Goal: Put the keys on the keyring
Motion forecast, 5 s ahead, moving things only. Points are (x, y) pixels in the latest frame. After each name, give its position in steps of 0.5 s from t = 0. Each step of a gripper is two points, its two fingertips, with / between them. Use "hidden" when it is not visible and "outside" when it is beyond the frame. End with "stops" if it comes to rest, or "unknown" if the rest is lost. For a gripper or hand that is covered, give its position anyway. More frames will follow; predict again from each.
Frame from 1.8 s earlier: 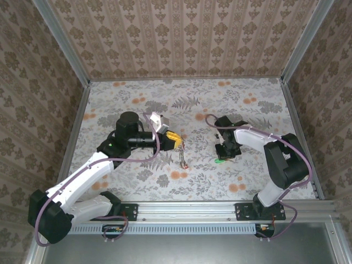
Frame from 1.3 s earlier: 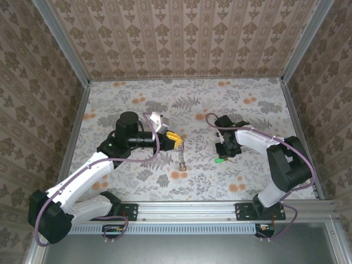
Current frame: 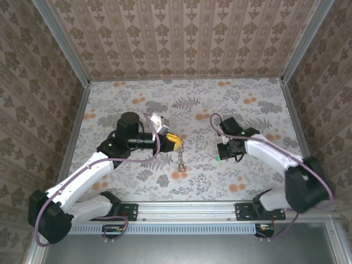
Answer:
large metal keyring with small rings: (181, 156) (181, 159) (184, 165) (184, 162) stops
key with green tag: (221, 158) (205, 151) (194, 153) (191, 152) (190, 150) stops
robot's right gripper: (223, 154)/(223, 154) (205, 146)/(205, 146) (195, 147)/(195, 147) (191, 150)/(191, 150) (190, 147)/(190, 147) (189, 147)/(189, 146) (190, 146)/(190, 146) (188, 146)/(188, 146) stops

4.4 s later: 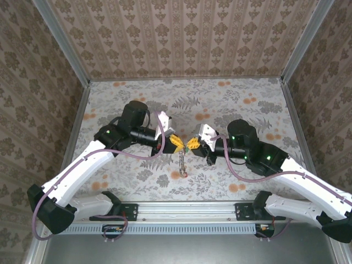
large metal keyring with small rings: (183, 161) (183, 161) (182, 161) (182, 160) (182, 160) (178, 161) (175, 163) (174, 161) stops
robot's left gripper: (183, 147)/(183, 147) (183, 147)/(183, 147) (183, 147)/(183, 147) (183, 147)/(183, 147) (182, 146)/(182, 146) (177, 150)/(177, 150) (173, 149)/(173, 149) (173, 148)/(173, 148) (173, 148)/(173, 148) stops
robot's right gripper: (187, 146)/(187, 145) (187, 146)/(187, 146) (186, 147)/(186, 147) (187, 146)/(187, 146) (188, 148)/(188, 148) (204, 155)/(204, 155) (206, 165)/(207, 165) (202, 162)/(204, 161) (206, 166)/(210, 164) (200, 163)/(205, 161) (201, 163)/(203, 162)

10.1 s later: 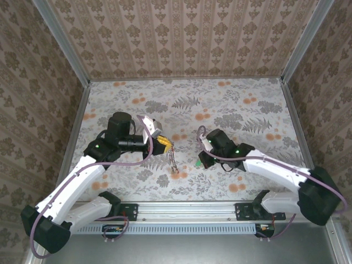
key with green tag: (199, 163) hidden hidden hidden (204, 170) (203, 170) hidden hidden hidden (203, 171) (208, 176)
robot's right gripper: (200, 156)/(200, 156) (195, 156)/(195, 156) (199, 158)/(199, 158) (204, 165)/(204, 165) (201, 166)/(202, 166) (199, 166)/(203, 163) (203, 169)/(208, 166) (200, 168)/(205, 166) (199, 166)/(202, 165) (202, 166)/(202, 166) (210, 169)/(210, 169)

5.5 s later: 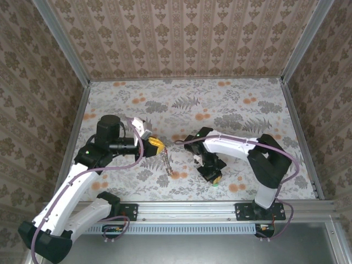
key with green tag: (213, 182) (211, 181) (209, 180) (208, 179) (208, 179) (208, 179) (208, 179) (207, 180) stops
robot's right gripper: (215, 182)/(215, 182) (211, 178)/(211, 178) (206, 174)/(209, 172) (208, 173)/(214, 170) (205, 173)/(212, 171) (206, 174)/(212, 173) (206, 174)/(211, 173) (204, 177)/(207, 176) (204, 174)/(208, 174) (203, 178)/(207, 177) (205, 179)/(209, 177)

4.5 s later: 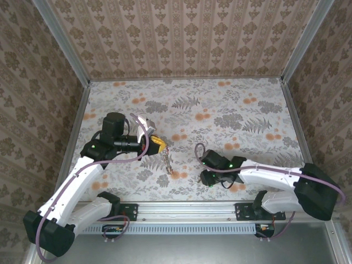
large metal keyring with small rings: (167, 160) (167, 160) (167, 160) (167, 160) (167, 160) (167, 160) (167, 160) (168, 160) (177, 160) (181, 164) (181, 165)
key with green tag: (207, 182) (207, 183) (207, 183) (207, 183) (207, 183) (207, 183) (206, 182) (201, 173) (190, 167) (186, 160) (186, 157)
robot's left gripper: (165, 145)/(165, 145) (165, 145)/(165, 145) (165, 145)/(165, 145) (165, 145)/(165, 145) (165, 145)/(165, 145) (165, 145)/(165, 145) (165, 145)/(165, 145) (165, 145)/(165, 145) (176, 146)/(176, 146) (181, 152)/(181, 152) (183, 152)/(183, 152)
robot's right gripper: (204, 179)/(208, 177) (204, 179)/(209, 176) (204, 178)/(208, 176) (204, 178)/(207, 176) (204, 177)/(206, 176) (204, 176)/(206, 175) (205, 177)/(207, 176) (204, 168)/(204, 168) (194, 163)/(194, 163) (189, 156)/(189, 155) (188, 148)/(188, 148)

